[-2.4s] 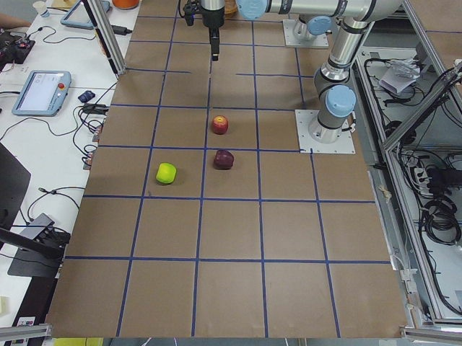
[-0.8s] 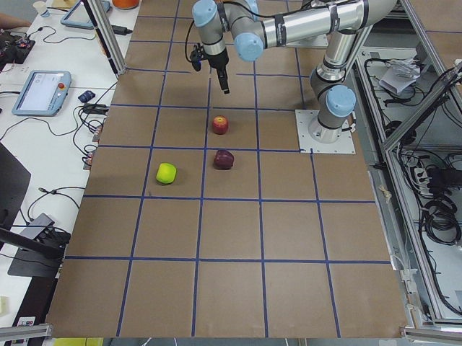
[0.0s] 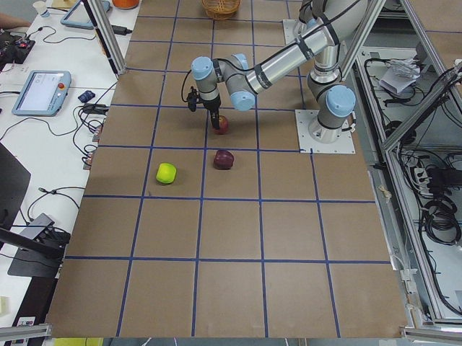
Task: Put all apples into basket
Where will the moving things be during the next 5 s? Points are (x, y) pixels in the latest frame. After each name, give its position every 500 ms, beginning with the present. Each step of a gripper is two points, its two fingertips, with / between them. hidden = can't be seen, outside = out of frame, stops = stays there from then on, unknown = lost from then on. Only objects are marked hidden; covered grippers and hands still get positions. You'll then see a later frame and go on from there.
red-yellow apple: (220, 125) (220, 124) (219, 116) (216, 93) (213, 70) hidden hidden hidden hidden (212, 66) (210, 56)
dark red apple: (224, 159) (224, 159) (224, 159) (224, 159) (224, 159) (224, 159) (224, 159) (224, 159) (223, 159) (222, 159) (217, 143)
robot's left gripper: (218, 129)/(217, 114) (220, 130)/(220, 115) (216, 125)/(215, 113) (213, 86)/(210, 74) (216, 71)/(212, 59) (206, 70)/(202, 56) (193, 87)/(193, 74) (202, 130)/(206, 115) (215, 161)/(220, 142) (222, 166)/(226, 149) (215, 162)/(220, 148)
robot's right gripper: outside outside outside outside outside outside (219, 1)/outside (205, 45)/(208, 35) (209, 63)/(212, 53) (211, 70)/(214, 60) (209, 73)/(211, 64)

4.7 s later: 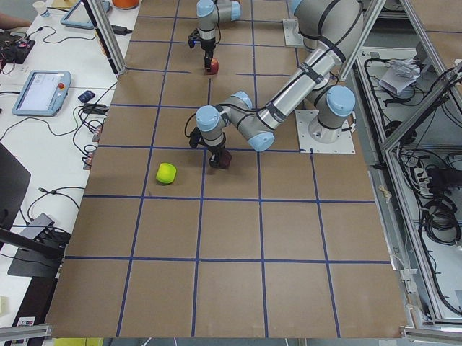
red-yellow apple: (212, 66) (208, 47) (204, 27) hidden hidden hidden hidden hidden hidden hidden hidden
dark red apple: (222, 159) (213, 128) (204, 97) (202, 82) (203, 72) (203, 64) stops
robot's left gripper: (218, 166)/(223, 149) (209, 150)/(213, 136) (201, 101)/(201, 88) (206, 76)/(204, 64) (203, 75)/(202, 61) (193, 77)/(192, 62) (184, 115)/(186, 99) (163, 152)/(173, 136) (161, 179)/(170, 162) (163, 181)/(171, 164) (161, 176)/(168, 160)
robot's right gripper: (210, 73)/(212, 63) (207, 69)/(209, 61) (202, 34)/(202, 26) (213, 5)/outside outside outside outside (215, 1)/outside (206, 27)/(207, 18) (204, 51)/(207, 42) (206, 65)/(209, 57)

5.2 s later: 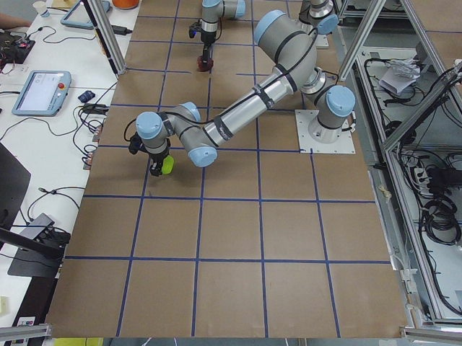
green apple: (165, 164) (173, 135) (181, 111) (190, 95) (199, 79) (203, 71) stops
robot's left gripper: (161, 172)/(167, 155) (170, 143)/(172, 125) (185, 106)/(183, 90) (191, 84)/(190, 69) (200, 76)/(200, 64) (205, 78)/(204, 65) (197, 67)/(195, 52) (203, 63)/(205, 46) (217, 58)/(217, 43) (214, 61)/(212, 45) (213, 62)/(211, 46)
robot's right gripper: (206, 67)/(208, 59) (204, 69)/(207, 61) (203, 60)/(205, 52) (208, 32)/(209, 24) (218, 11)/(217, 3) outside outside (216, 3)/outside (208, 31)/(210, 22) (206, 56)/(208, 47) (207, 71)/(208, 62)

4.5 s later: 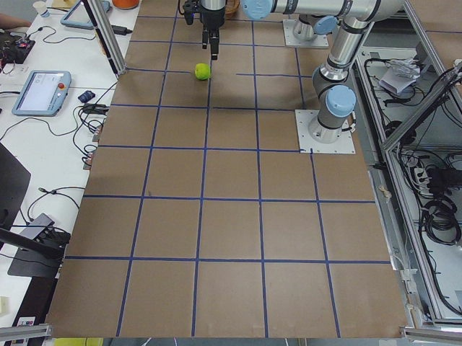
green apple: (203, 71) (203, 71) (203, 71) (202, 62) (201, 55) hidden hidden hidden hidden hidden hidden
robot's right gripper: (206, 54)/(207, 45) (207, 70)/(208, 61) (204, 78)/(205, 69) (203, 78)/(204, 69) (202, 51)/(203, 42) (211, 20)/(210, 10) (218, 6)/outside (220, 4)/outside outside outside outside

